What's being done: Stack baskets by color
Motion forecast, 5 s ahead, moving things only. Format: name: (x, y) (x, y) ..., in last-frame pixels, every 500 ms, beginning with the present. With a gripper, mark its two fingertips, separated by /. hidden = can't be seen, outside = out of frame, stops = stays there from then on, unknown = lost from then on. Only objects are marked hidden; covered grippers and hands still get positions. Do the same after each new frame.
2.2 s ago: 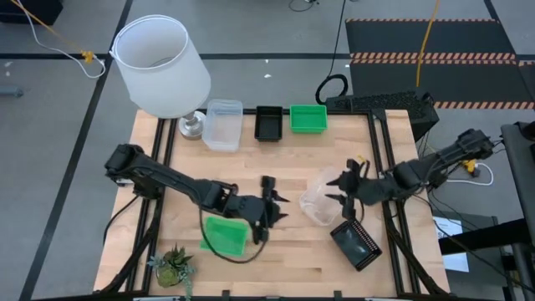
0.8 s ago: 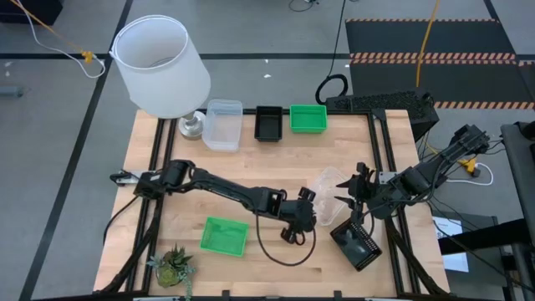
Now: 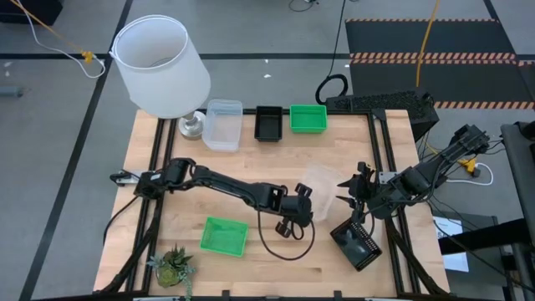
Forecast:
clear plastic container: (318, 191) (296, 171) (269, 137) (251, 117) (233, 113) (229, 112) (226, 111) (222, 111) stops
robot's left gripper: (305, 213)/(305, 213) (284, 196)/(284, 196) (262, 162)/(261, 162) (250, 142)/(250, 142) (237, 133)/(237, 133) (226, 131)/(226, 131) (222, 129)/(222, 130) (219, 130)/(219, 131) (215, 130)/(215, 132) (214, 130)/(213, 131) (210, 132)/(210, 132)

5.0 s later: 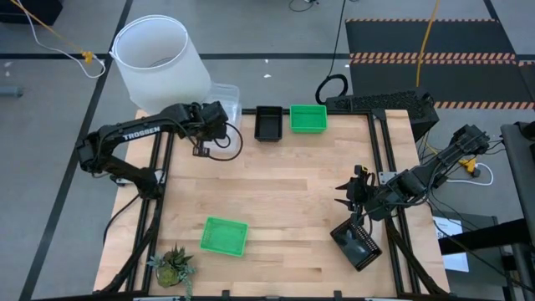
clear plastic container: (219, 114) (219, 117) (219, 118) (220, 120) (221, 120) (221, 120) (220, 121) (219, 124) (219, 126) (218, 127) (219, 122)
robot's left gripper: (210, 132)/(210, 132) (210, 138)/(210, 139) (213, 135)/(213, 138) (212, 137)/(211, 143) (215, 139)/(215, 143) (217, 140)/(217, 144) (218, 141)/(218, 141) (215, 142)/(215, 143) (217, 140)/(218, 147) (222, 151)/(222, 153) (221, 146)/(221, 148)

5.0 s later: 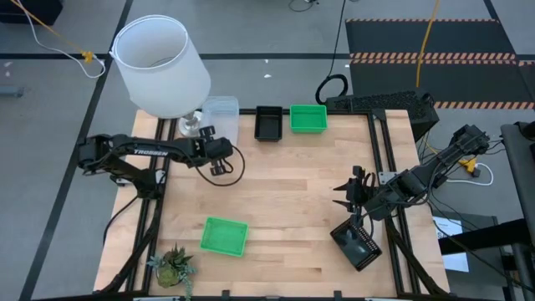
black basket: (356, 244) (356, 244) (356, 244) (356, 244) (356, 244) (361, 237) (329, 205) (298, 172) (281, 129) (272, 108) (269, 110)
robot's left gripper: (221, 146)/(221, 148) (226, 161)/(226, 162) (241, 198)/(241, 199) (242, 208)/(242, 210) (244, 208)/(244, 210) (247, 200)/(247, 202) (247, 205)/(248, 207) (245, 219)/(245, 221) (250, 225)/(250, 226) (252, 216)/(253, 218) (252, 212)/(253, 214)
robot's right gripper: (333, 200)/(334, 190) (332, 217)/(333, 208) (350, 270)/(347, 259) (368, 282)/(366, 271) (367, 275)/(365, 264) (364, 261)/(364, 260) (333, 235)/(333, 234) (299, 195)/(299, 194) (280, 149)/(280, 148) (271, 122)/(271, 122) (266, 126)/(267, 125)

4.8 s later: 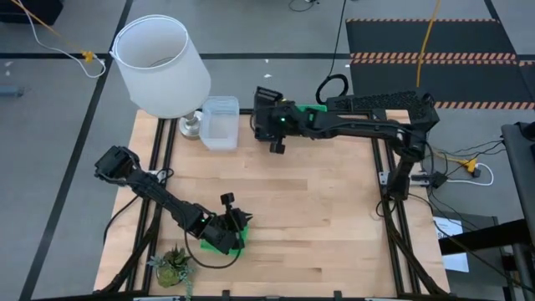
black basket: (268, 110) (269, 112) (269, 116) (269, 120) stops
green basket: (224, 236) (224, 236) (224, 236) (224, 236) (224, 236) (224, 236) (224, 236) (224, 236) (224, 236) (228, 228) (249, 198)
robot's left gripper: (252, 215)/(252, 216) (253, 206)/(253, 208) (253, 205)/(253, 207) (253, 205)/(253, 207) (251, 213)/(251, 214) (236, 235)/(236, 241) (224, 247)/(222, 259) (214, 249)/(214, 259) (211, 246)/(211, 254) (213, 245)/(213, 245) (235, 213)/(235, 213)
robot's right gripper: (266, 125)/(266, 124) (267, 127)/(267, 127) (269, 130)/(269, 130) (269, 132)/(269, 130) (267, 140)/(269, 133) (290, 183)/(291, 173) (307, 200)/(307, 190) (308, 202)/(308, 192) (307, 202)/(306, 192) (294, 204)/(293, 194) (285, 195)/(286, 185)

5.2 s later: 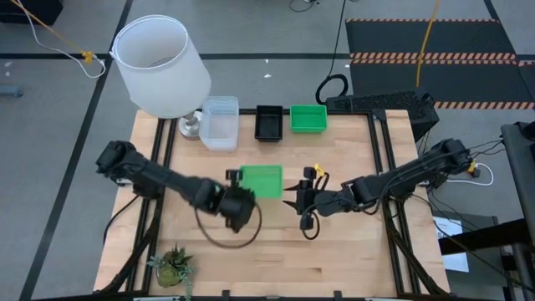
green basket: (261, 181) (274, 178) (281, 171) (285, 169) (287, 167) (289, 157) (293, 136) (298, 114) (303, 106) (305, 108) (308, 110)
robot's left gripper: (247, 196)/(247, 197) (262, 186)/(262, 187) (267, 182)/(267, 183) (271, 182)/(271, 183) (274, 180)/(274, 185) (258, 187)/(260, 199) (250, 189)/(252, 194) (266, 199)/(267, 201) stops
robot's right gripper: (283, 198)/(284, 188) (280, 193)/(282, 184) (282, 190)/(283, 185) (284, 186)/(285, 180) (286, 182)/(286, 181) (291, 175)/(291, 175) (293, 148)/(293, 147) (300, 125)/(300, 125) (304, 116)/(304, 116) stops

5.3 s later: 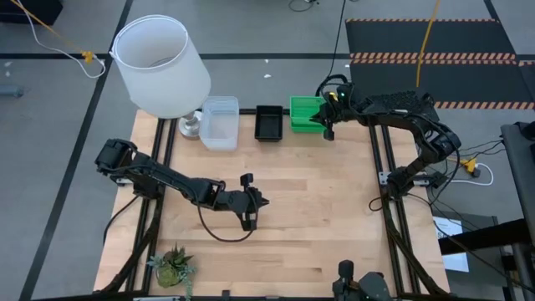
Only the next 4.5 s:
robot's left gripper: (269, 201)/(269, 203) (269, 201)/(269, 202) (269, 205)/(269, 206) (257, 197)/(258, 199) (244, 192)/(244, 193) (239, 184)/(239, 184) (227, 182)/(227, 182) (225, 184)/(225, 184) stops
robot's right gripper: (309, 118)/(309, 118) (310, 122)/(310, 119) (312, 128)/(313, 120) (321, 162)/(322, 159) (328, 182)/(328, 182) (330, 193)/(330, 192) (332, 194)/(332, 194) (336, 192)/(336, 192) (337, 187)/(337, 187) (335, 176)/(335, 176)

